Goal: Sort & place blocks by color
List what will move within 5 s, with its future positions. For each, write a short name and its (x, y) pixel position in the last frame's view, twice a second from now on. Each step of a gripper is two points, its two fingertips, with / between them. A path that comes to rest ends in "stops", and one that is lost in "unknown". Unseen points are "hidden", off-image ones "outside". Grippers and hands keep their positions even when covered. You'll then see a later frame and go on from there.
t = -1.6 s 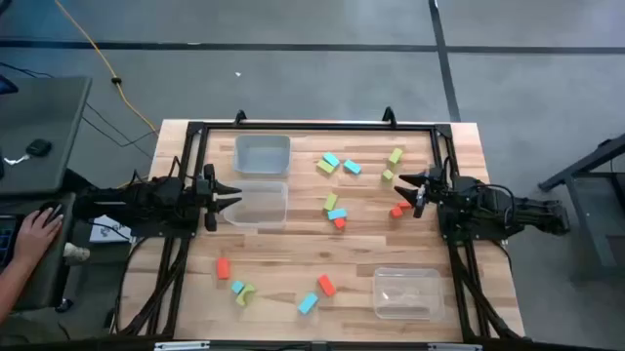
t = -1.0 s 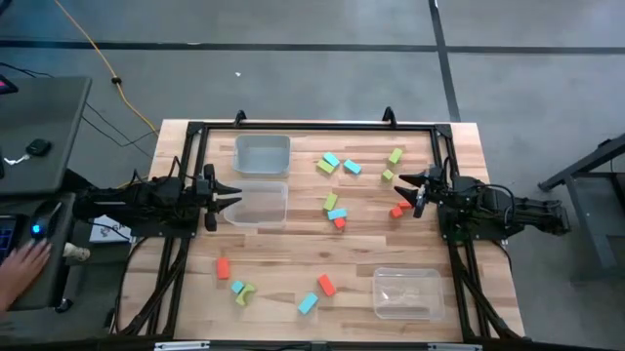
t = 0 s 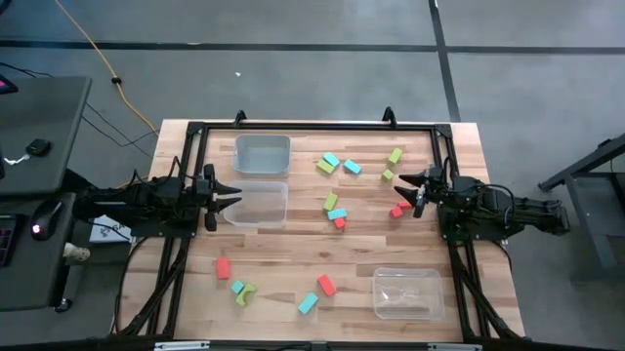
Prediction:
robot's left gripper: (242, 193)/(242, 199) (242, 193)/(242, 199) (242, 193)/(242, 199) (242, 193)/(242, 199) (242, 193)/(243, 199) (242, 192)/(242, 197) (242, 189)/(243, 199) (241, 183)/(242, 191) (229, 160)/(228, 167) (233, 161)/(238, 164) (225, 193)/(234, 194)

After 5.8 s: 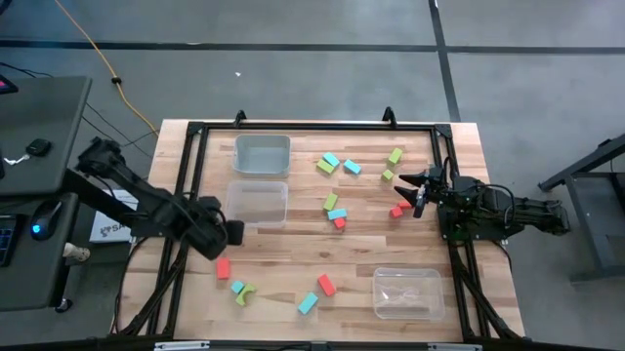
red rectangular block: (223, 268) hidden hidden hidden hidden hidden hidden hidden hidden (255, 215) (255, 187)
robot's left gripper: (220, 236)/(231, 237) (211, 255)/(223, 257) (209, 261)/(221, 262) (210, 258)/(222, 258) (217, 263)/(229, 262) (216, 263)/(227, 262) (218, 264)/(229, 264) (220, 264)/(227, 265) (232, 265)/(237, 265) (257, 227)/(261, 228) (255, 180)/(259, 184)

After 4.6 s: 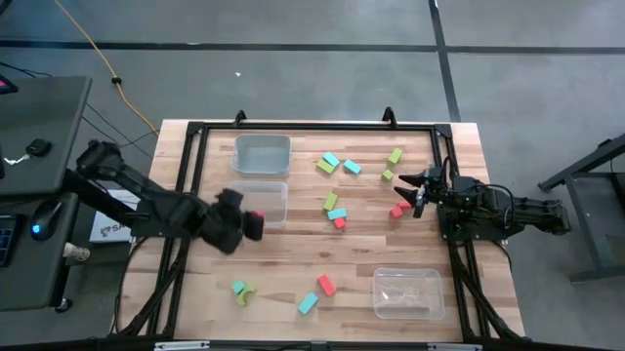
red rectangular block: (255, 215) (255, 179) (258, 186) (261, 195) hidden hidden hidden hidden (264, 206) stops
robot's left gripper: (258, 215)/(262, 216) (256, 180)/(259, 184) (260, 188)/(261, 193) (262, 198)/(263, 202) (265, 200)/(265, 205) (264, 196)/(265, 200) (266, 199)/(267, 204) (264, 204)/(265, 209) (266, 202)/(268, 209) (267, 198)/(270, 208) (268, 188)/(270, 199)
robot's right gripper: (393, 187)/(398, 178) (393, 188)/(398, 178) (393, 188)/(398, 178) (393, 188)/(398, 178) (393, 188)/(398, 178) (394, 186)/(397, 179) (394, 186)/(397, 179) (394, 186)/(397, 179) (394, 186)/(397, 179) (395, 182)/(397, 177) (417, 155)/(416, 150)

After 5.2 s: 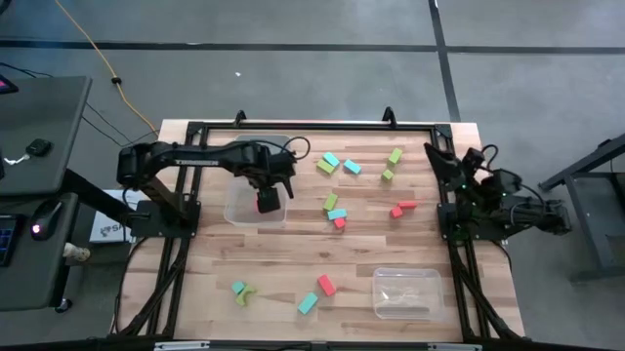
robot's left gripper: (269, 181)/(271, 192) (265, 167)/(268, 179) stops
robot's right gripper: (425, 150)/(423, 144) (414, 141)/(418, 135) (420, 127)/(430, 129) (407, 134)/(418, 140) (399, 139)/(410, 147) (392, 146)/(403, 153) (392, 153)/(403, 160) (390, 151)/(401, 157) stops

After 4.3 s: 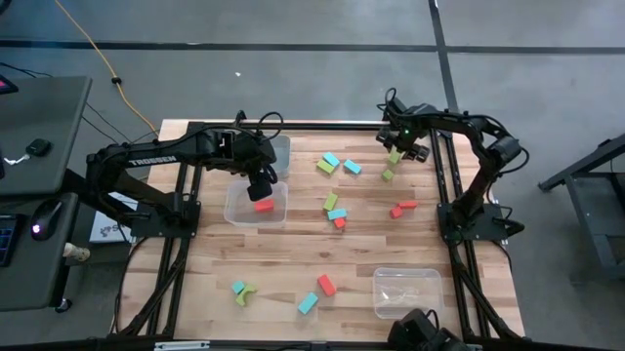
green notched block: (394, 156) (392, 157) (390, 159) (386, 164) (379, 185) hidden hidden hidden hidden hidden hidden
robot's right gripper: (390, 153)/(401, 159) (391, 155)/(398, 159) (389, 156)/(395, 158) (380, 158)/(386, 159) (372, 184)/(378, 184) (377, 231)/(382, 230) (391, 265)/(395, 261) (399, 286)/(402, 279) (399, 290)/(402, 284) (396, 297)/(399, 290) (396, 299)/(400, 291)

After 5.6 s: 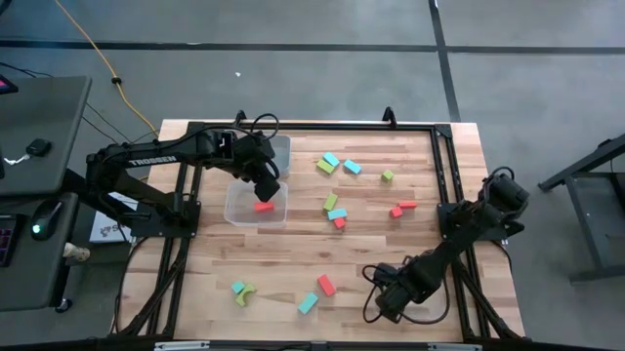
robot's left gripper: (268, 174)/(274, 183) (268, 173)/(274, 183) (268, 178)/(275, 188) (291, 170)/(295, 182) (307, 168)/(310, 181) (325, 179)/(328, 191) (334, 196)/(337, 207) (332, 201)/(335, 212) (335, 203)/(338, 214) stops
robot's right gripper: (392, 301)/(398, 289) (388, 276)/(396, 265) (382, 237)/(392, 227) (372, 216)/(382, 205) (359, 179)/(371, 170) (362, 133)/(376, 126) (366, 123)/(379, 116) stops

